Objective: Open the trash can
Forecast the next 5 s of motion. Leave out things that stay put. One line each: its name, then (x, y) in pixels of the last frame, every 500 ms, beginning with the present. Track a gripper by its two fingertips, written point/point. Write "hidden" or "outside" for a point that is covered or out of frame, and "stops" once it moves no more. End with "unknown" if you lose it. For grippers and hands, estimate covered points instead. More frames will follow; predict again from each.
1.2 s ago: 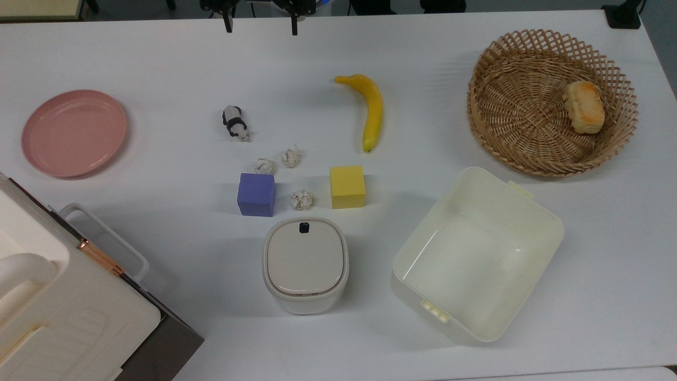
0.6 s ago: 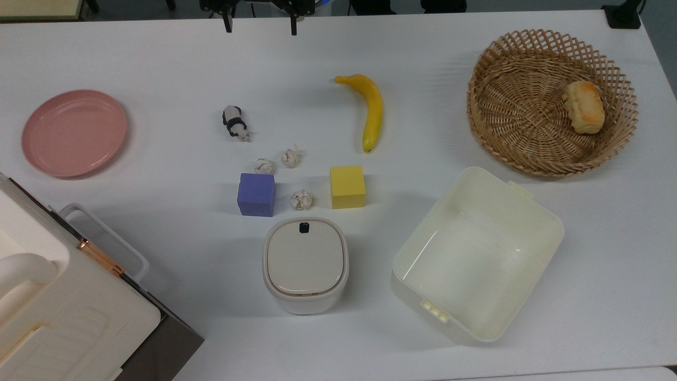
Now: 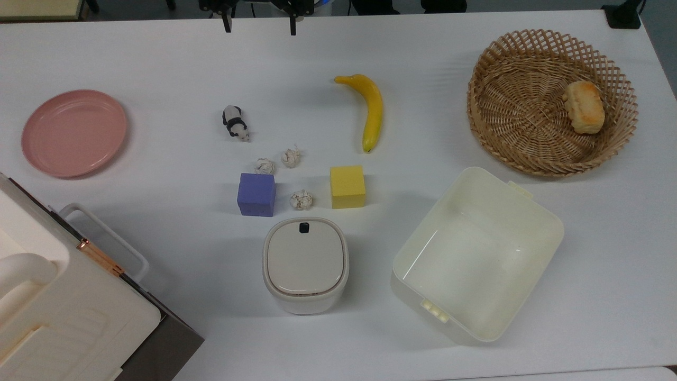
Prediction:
gripper: (233, 32)/(292, 34) (231, 36)/(289, 37) (201, 78)/(261, 82) (151, 130)/(212, 133) (107, 164)/(171, 157) (116, 175)/(180, 169) (195, 148)/(255, 146) (242, 55)/(302, 55) (252, 44)/(289, 45) (272, 47)/(273, 47) (285, 60)/(286, 60)

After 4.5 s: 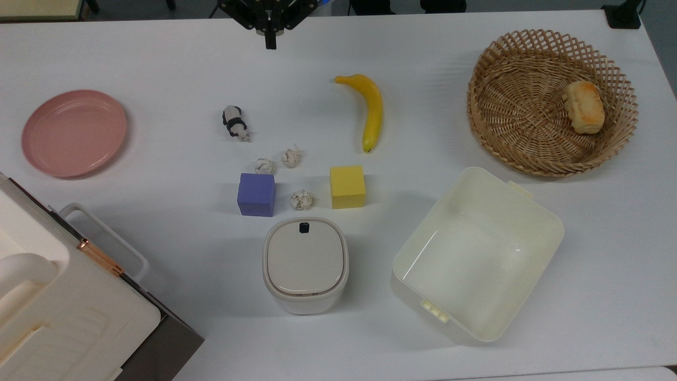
gripper: (272, 47)/(273, 47) (285, 60)/(286, 60) (291, 119)/(292, 119) (298, 185)/(298, 185) (312, 223)/(313, 223) (313, 243)/(313, 243) (309, 244)/(309, 244) (309, 244)/(309, 243) (302, 195)/(302, 194) (293, 106)/(293, 106) (278, 29)/(280, 29)

